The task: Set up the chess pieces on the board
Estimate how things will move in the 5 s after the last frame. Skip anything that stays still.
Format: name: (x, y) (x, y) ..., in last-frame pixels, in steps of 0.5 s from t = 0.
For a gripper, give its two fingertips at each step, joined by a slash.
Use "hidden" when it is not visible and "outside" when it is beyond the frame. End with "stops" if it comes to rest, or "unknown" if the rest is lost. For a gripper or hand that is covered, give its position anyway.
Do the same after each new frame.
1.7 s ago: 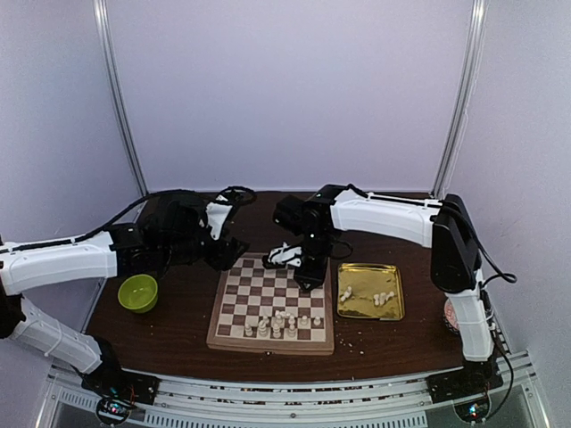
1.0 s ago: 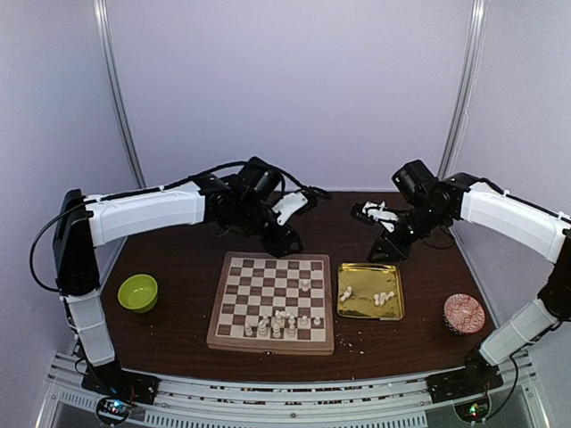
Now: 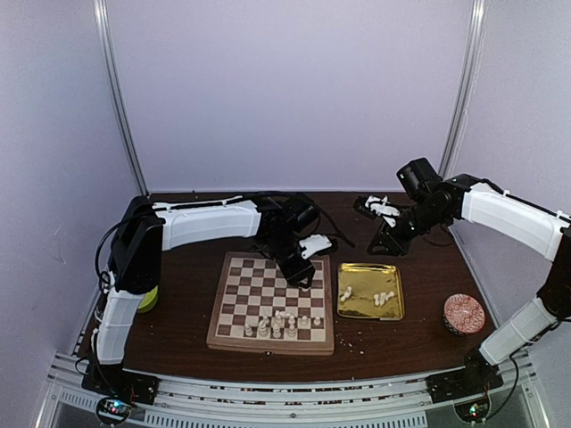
white chess rook: (305, 285) (289, 282) (273, 279) (229, 310) (225, 318) (223, 325) stops
robot's left gripper: (303, 277)/(309, 287) (305, 281)/(307, 285) (284, 279)/(285, 282) (231, 304)/(232, 306) (223, 315)/(224, 317) (224, 322)/(225, 325) (222, 321)/(225, 328) (255, 277)/(260, 287) (287, 291)/(289, 301) (287, 304)/(288, 314) (287, 303)/(287, 313)
robot's right gripper: (368, 252)/(372, 244) (368, 253)/(372, 246) (368, 254)/(371, 247) (366, 257)/(370, 250) (365, 259)/(369, 252) (365, 261)/(369, 254) stops

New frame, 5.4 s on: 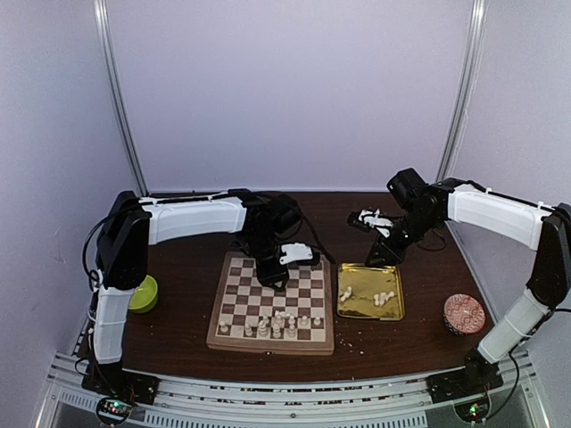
white chess knight: (283, 315) (283, 315) (283, 315) (282, 312) (281, 307) (282, 305) (283, 303) (287, 265) (295, 232) (304, 222) (307, 223)
robot's left gripper: (280, 281)/(282, 291) (291, 299)/(291, 310) (288, 303)/(288, 313) (286, 306)/(286, 317) (282, 302)/(282, 311) (279, 299)/(279, 309) (276, 301)/(276, 308) (277, 278)/(278, 282) (292, 230)/(294, 234) (303, 225)/(306, 227) (301, 223)/(308, 230)
robot's right gripper: (367, 265)/(370, 258) (366, 266)/(369, 259) (366, 266)/(369, 259) (366, 266)/(370, 259) (367, 266)/(370, 259) (367, 266)/(370, 259) (367, 267)/(370, 260) (365, 240)/(369, 234) (339, 195)/(344, 191) (305, 220)/(310, 217) (307, 219)/(308, 219)

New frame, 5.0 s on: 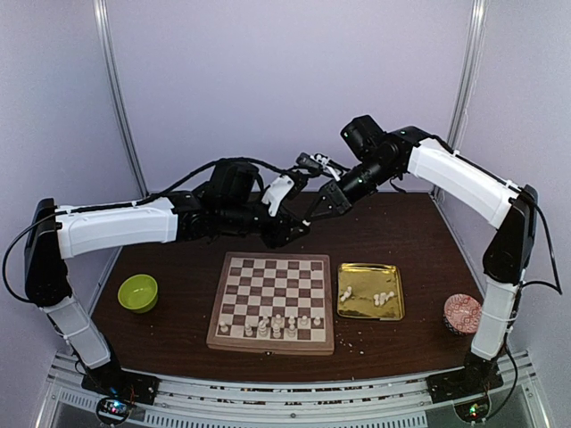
white chess knight: (307, 223) (333, 229) (313, 303) (305, 328) stops
white chess pawn: (344, 297) (344, 297) (344, 297) (344, 297) (344, 297) (344, 297) (344, 297) (344, 297) (344, 297) (348, 293) (353, 288)
robot's left gripper: (300, 223)/(308, 231) (240, 167)/(256, 180) (214, 183)/(232, 194) (214, 182)/(233, 194) (216, 183)/(234, 194) (216, 184)/(234, 195) (219, 187)/(237, 198) (225, 193)/(241, 204) (228, 197)/(244, 208) (229, 197)/(245, 209) (235, 201)/(249, 211)
robot's right gripper: (307, 219)/(308, 219) (335, 224)/(335, 222) (309, 307)/(309, 304) (303, 327)/(303, 324) (301, 327)/(301, 324) (302, 331)/(302, 326) (313, 309)/(313, 302) (352, 283)/(354, 277) (351, 293)/(353, 288) (350, 293)/(352, 288) (349, 289)/(350, 287)

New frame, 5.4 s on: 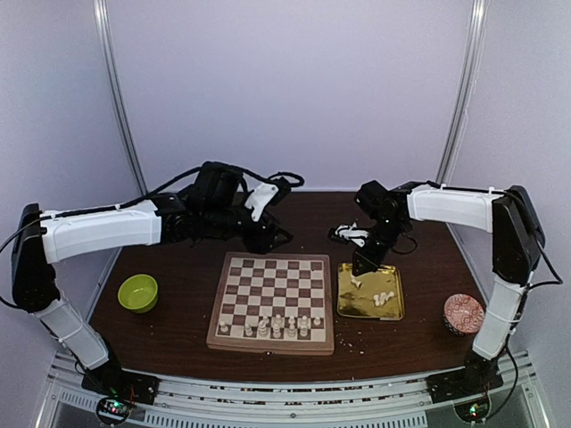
white chess pawn: (353, 278) (354, 264) (331, 264) (276, 282) (282, 293) (282, 294) (282, 294) (282, 294) (282, 294) (282, 294) (258, 288)
white chess pawn: (357, 284) (359, 284) (349, 298) (353, 292) stops
robot's left gripper: (279, 225)/(291, 238) (305, 226)/(319, 237) (220, 159)/(242, 169) (192, 163)/(214, 173) (188, 158)/(210, 168) (203, 172)/(223, 182) (269, 248)/(278, 263) (277, 276)/(284, 289) (280, 284)/(285, 293) (279, 291)/(280, 294) (260, 286)/(260, 288)
robot's right gripper: (355, 274)/(356, 272) (357, 263)/(358, 261) (333, 264)/(334, 262) (278, 282)/(278, 279) (284, 296)/(284, 291) (309, 282)/(311, 274) (369, 262)/(373, 256) (365, 259)/(368, 253) (364, 261)/(368, 255) stops

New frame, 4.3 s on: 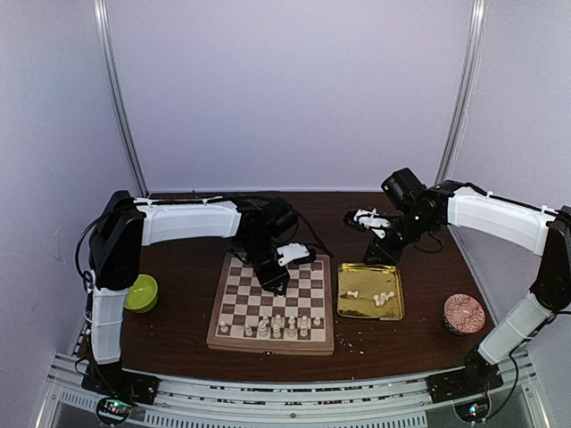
white chess pawn: (282, 294) (266, 290) (255, 299) (252, 314) (252, 317) stops
robot's left gripper: (280, 288)/(283, 294) (271, 284)/(272, 286) (251, 302)/(252, 303) (253, 312)/(254, 314) (253, 316)/(253, 319) (251, 316)/(253, 323) (258, 275)/(261, 286) (260, 229)/(268, 240) stops
robot's right gripper: (364, 262)/(368, 256) (364, 263)/(367, 257) (363, 265)/(366, 259) (362, 267)/(365, 261) (363, 270)/(366, 263) (363, 270)/(365, 264) (362, 274)/(365, 267) (359, 295)/(362, 286) (355, 298)/(358, 289) stops

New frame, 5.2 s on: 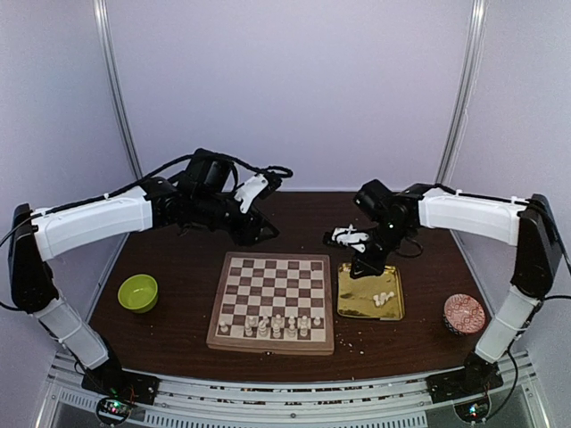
white chess pawn: (352, 276) (348, 256) (348, 254) (349, 252) (350, 250) (342, 247) (316, 239) (291, 231) (253, 270) (223, 313) (227, 320)
robot's left gripper: (269, 224)/(277, 233) (317, 241)/(322, 240) (344, 237)/(348, 235) (346, 245)/(350, 243) (349, 247)/(352, 245) (351, 250)/(353, 249) (352, 252)/(353, 252) (311, 230)/(312, 230) (229, 270)/(231, 272) (226, 313)/(227, 315) (234, 317)/(235, 319)
robot's right gripper: (353, 276)/(354, 272) (351, 263)/(352, 259) (352, 261)/(353, 257) (353, 259)/(354, 255) (354, 258)/(355, 254) (354, 255)/(356, 251) (355, 256)/(356, 252) (358, 255)/(362, 247) (358, 257)/(361, 249) (357, 260)/(360, 253) (357, 262)/(360, 254)

